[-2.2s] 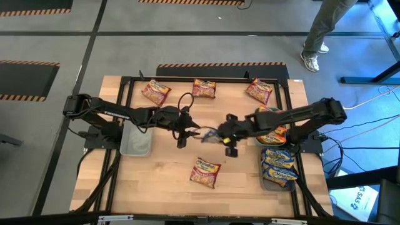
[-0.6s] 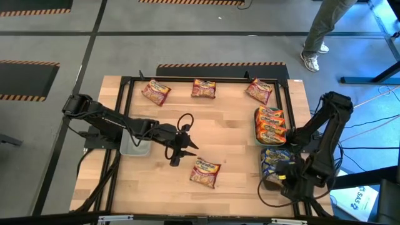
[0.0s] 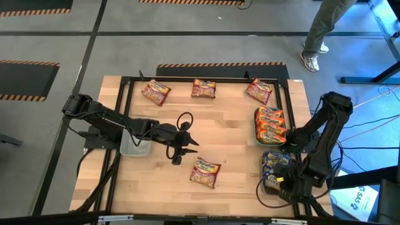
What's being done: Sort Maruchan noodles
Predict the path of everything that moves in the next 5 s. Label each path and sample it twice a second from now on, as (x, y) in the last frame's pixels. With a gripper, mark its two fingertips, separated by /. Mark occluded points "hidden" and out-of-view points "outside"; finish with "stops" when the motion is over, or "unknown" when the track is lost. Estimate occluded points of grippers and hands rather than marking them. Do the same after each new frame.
robot's left gripper: (199, 146)/(197, 152) (199, 146)/(197, 152) (199, 146)/(197, 151) (199, 146)/(197, 151) (199, 146)/(197, 151) (199, 146)/(198, 151) (200, 146)/(199, 152) (196, 147)/(195, 155) (195, 168)/(193, 176) (198, 159)/(197, 168) (200, 156)/(199, 165)
robot's right gripper: (280, 187)/(282, 182) (279, 185)/(283, 178) (283, 189)/(288, 179) (284, 184)/(286, 180) (282, 182)/(282, 182) (283, 184)/(283, 184) (254, 168)/(254, 168) (223, 167)/(225, 159) (210, 164)/(214, 151) (208, 168)/(212, 158) (208, 167)/(211, 161)

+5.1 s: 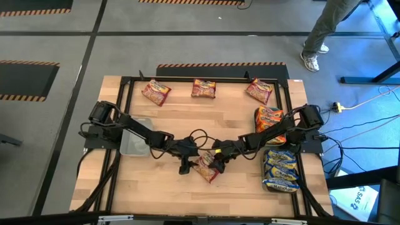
red noodle packet: (207, 167) (204, 165) (201, 161) (198, 157) (198, 156) (198, 155) (199, 155) (198, 153) (185, 140) (152, 126) (140, 124)
robot's left gripper: (200, 156)/(199, 165) (199, 149)/(198, 158) (200, 146)/(200, 156) (201, 149)/(200, 160) (201, 147)/(200, 158) (200, 146)/(199, 156) (200, 151)/(200, 156) (199, 151)/(199, 154) (186, 136)/(186, 139) (149, 118)/(150, 121) (140, 122)/(141, 124)
robot's right gripper: (208, 166)/(211, 161) (207, 165)/(207, 164) (202, 159)/(202, 159) (200, 154)/(200, 154) (201, 153)/(201, 153) (200, 153)/(200, 153) (199, 154)/(199, 154) (207, 162)/(207, 153) (215, 163)/(215, 154) stops

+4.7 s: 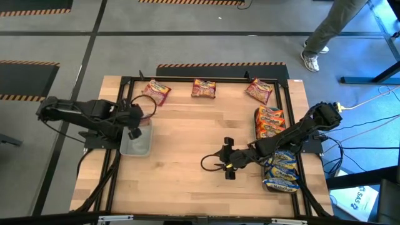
red noodle packet: (139, 122) (141, 124) (151, 120) (151, 120) (149, 122) (149, 121) (151, 118) (150, 114) (150, 112) stops
translucent plastic container: (136, 137) (138, 136) (144, 130) (147, 128) (147, 129) (147, 128) (149, 128) (148, 121) stops
robot's left gripper: (140, 118)/(141, 120) (142, 121)/(142, 123) (151, 118)/(152, 120) (149, 115)/(152, 119) (150, 115)/(153, 119) (152, 118)/(152, 118) (157, 116)/(157, 116) (150, 108)/(150, 108) (153, 107)/(153, 107) (154, 103)/(155, 107) (176, 101)/(178, 106)
robot's right gripper: (214, 164)/(214, 155) (214, 164)/(214, 155) (214, 164)/(214, 155) (214, 164)/(214, 155) (213, 164)/(214, 155) (213, 164)/(214, 155) (214, 165)/(214, 156) (214, 165)/(214, 156) (213, 166)/(213, 157) (213, 165)/(213, 157) (208, 122)/(211, 115)

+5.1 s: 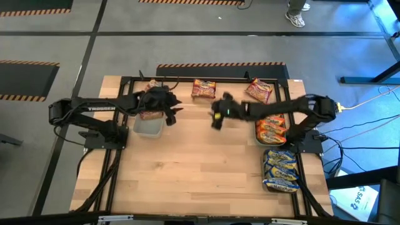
red noodle packet: (204, 88) (204, 88) (203, 93) (201, 100) (199, 100) (198, 102) (202, 114) (203, 122) (201, 125) stops
robot's left gripper: (181, 103)/(183, 108) (190, 106)/(191, 111) (191, 110)/(192, 116) (190, 109)/(191, 114) (189, 104)/(191, 110) (194, 89)/(199, 95) (200, 103)/(203, 109) (201, 115)/(204, 123) (195, 110)/(198, 117) (196, 111)/(198, 118) (200, 116)/(202, 122)
robot's right gripper: (209, 113)/(212, 106) (209, 88)/(209, 87) (211, 96)/(211, 96) (211, 117)/(211, 117) (217, 109)/(217, 109) (214, 106)/(214, 106) (214, 110)/(214, 110) (211, 123)/(211, 123) (205, 133)/(205, 133) stops

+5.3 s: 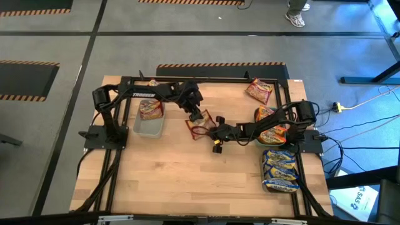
red noodle packet: (201, 124) (199, 124) (198, 123) (200, 125) (201, 125) (200, 125) (200, 124) (186, 118) (165, 107) (151, 111) (155, 115)
robot's left gripper: (201, 114)/(203, 119) (197, 109)/(200, 115) (198, 109)/(201, 115) (197, 111)/(200, 117) (199, 117)/(202, 122) (199, 120)/(202, 126) (200, 121)/(202, 124) (199, 119)/(199, 119) (174, 104)/(174, 104) (154, 108)/(154, 109) (159, 114)/(159, 115)

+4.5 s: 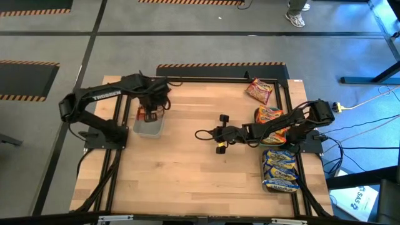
red noodle packet: (151, 110) (154, 108) (157, 104) stops
red noodle packet: (259, 91) (259, 91) (259, 91) (259, 91) (259, 91) (259, 91) (259, 91) (259, 91) (258, 91) (254, 94) (244, 100)
translucent plastic container: (149, 119) (153, 117) (156, 112) (154, 108) (156, 109) stops
robot's left gripper: (154, 108)/(154, 109) (159, 114)/(159, 115) (161, 108)/(161, 108) (156, 103)/(157, 106) (162, 101)/(163, 105) (181, 98)/(182, 102) (199, 109)/(199, 113) (198, 114)/(198, 118) stops
robot's right gripper: (208, 132)/(208, 132) (208, 132)/(208, 132) (208, 134)/(208, 133) (208, 133)/(208, 133) (207, 135)/(207, 135) (208, 133)/(208, 133) (221, 109)/(221, 109) (247, 90)/(247, 90) (258, 87)/(258, 87) (256, 91)/(256, 91) (242, 99)/(242, 99)

